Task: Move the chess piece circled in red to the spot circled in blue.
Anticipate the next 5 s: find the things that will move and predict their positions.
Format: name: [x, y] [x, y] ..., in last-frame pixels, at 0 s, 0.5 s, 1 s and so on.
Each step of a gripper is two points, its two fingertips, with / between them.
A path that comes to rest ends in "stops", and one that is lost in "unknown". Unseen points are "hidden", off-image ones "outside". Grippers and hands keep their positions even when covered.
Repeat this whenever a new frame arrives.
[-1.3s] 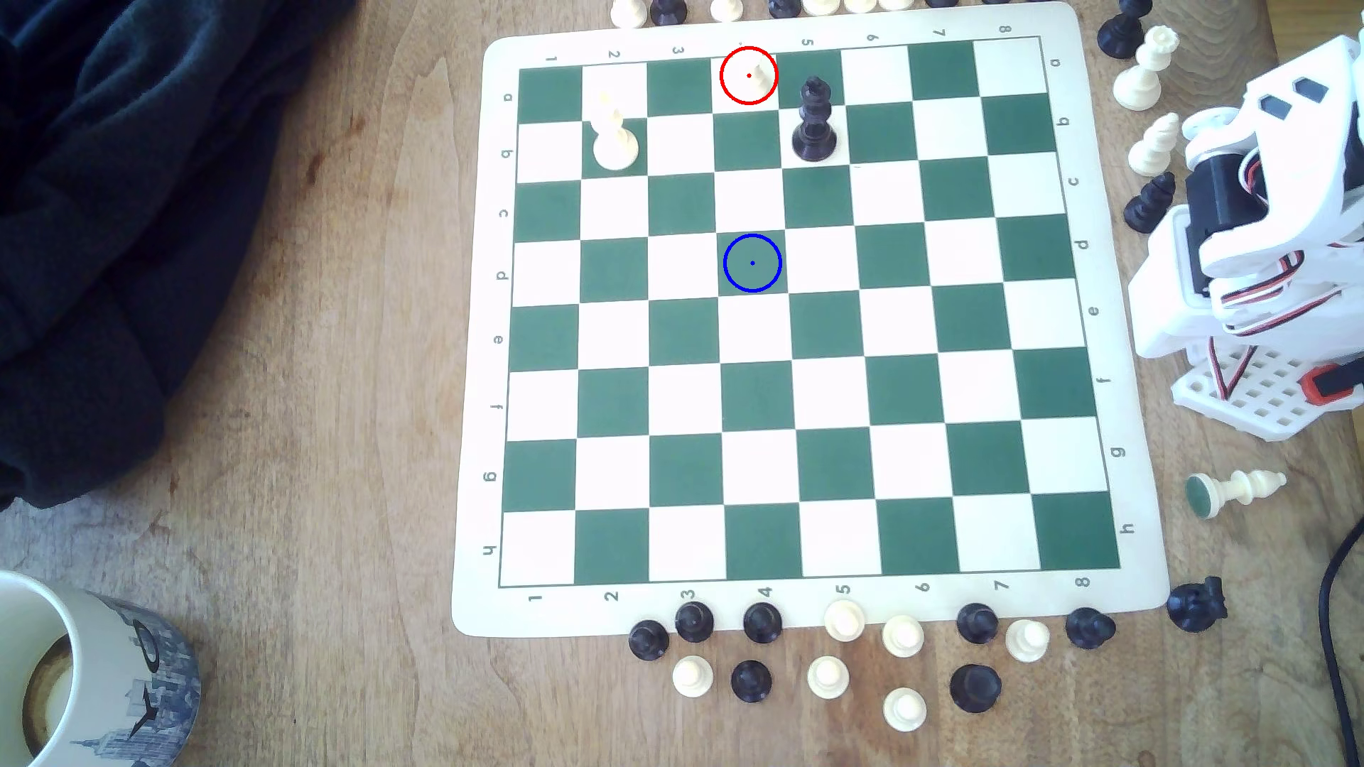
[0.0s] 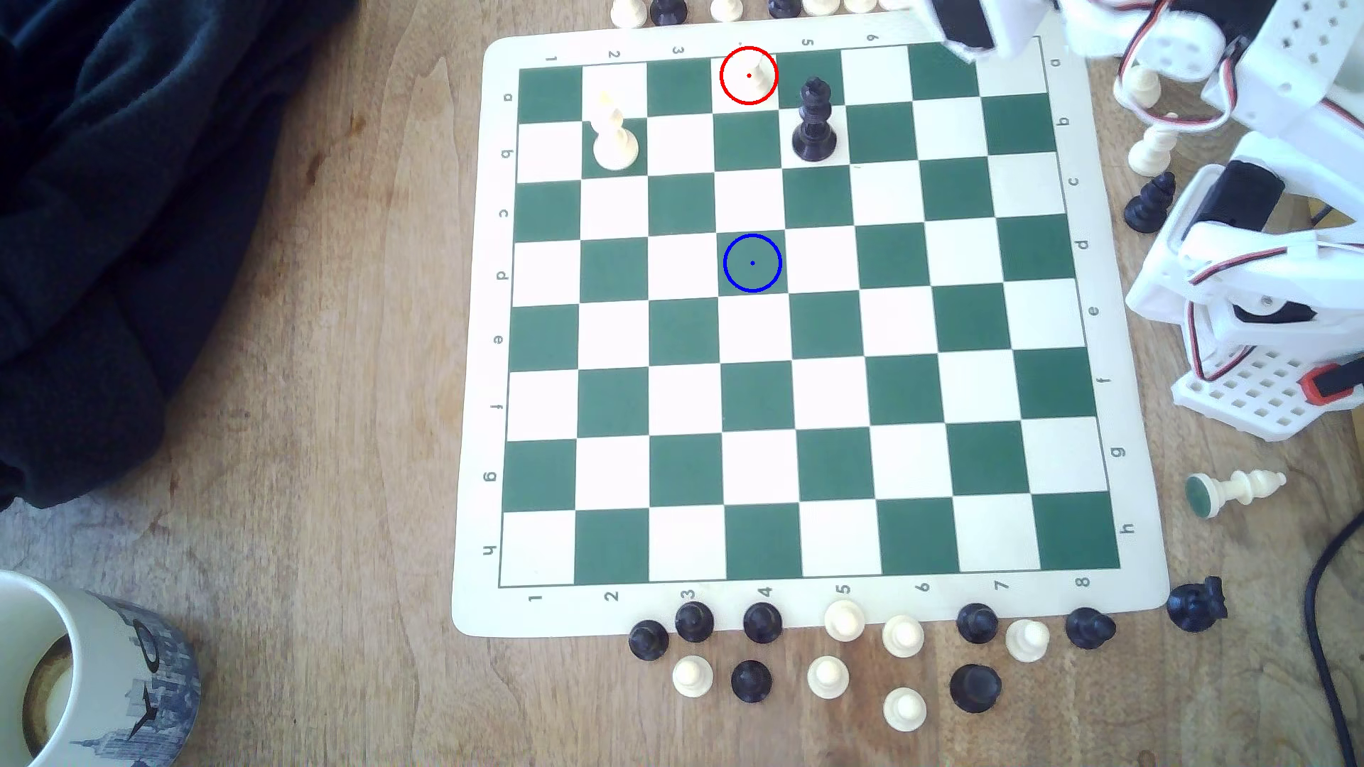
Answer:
white pawn: [752, 75] [752, 75] [752, 75] [752, 75] [752, 75] [752, 75] [752, 75] [752, 75] [752, 75] [749, 23] hidden
gripper: outside outside [752, 31]/[767, 14] [742, 56]/[769, 29] [737, 62]/[763, 37] [735, 81]/[759, 57] [735, 82]/[759, 58] [733, 87]/[755, 64] [729, 83]/[737, 75] [721, 49]/[729, 41] [703, 152]/[708, 141]

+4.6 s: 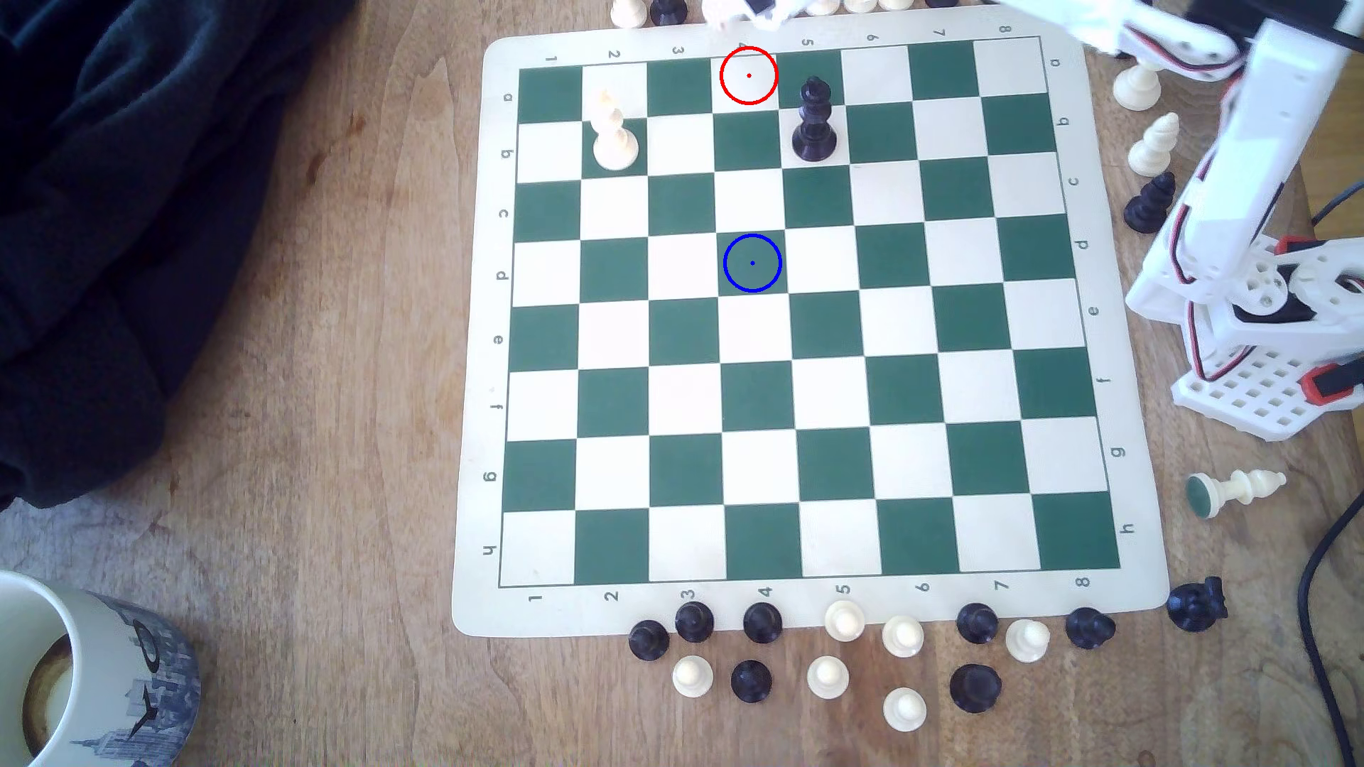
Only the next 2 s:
white pawn: [748, 11] hidden [752, 215] [753, 237] [754, 260]
gripper: [712, 20]/[720, 11] [707, 167]/[712, 156] [737, 234]/[741, 222] [755, 274]/[759, 263] [745, 280]/[749, 269]

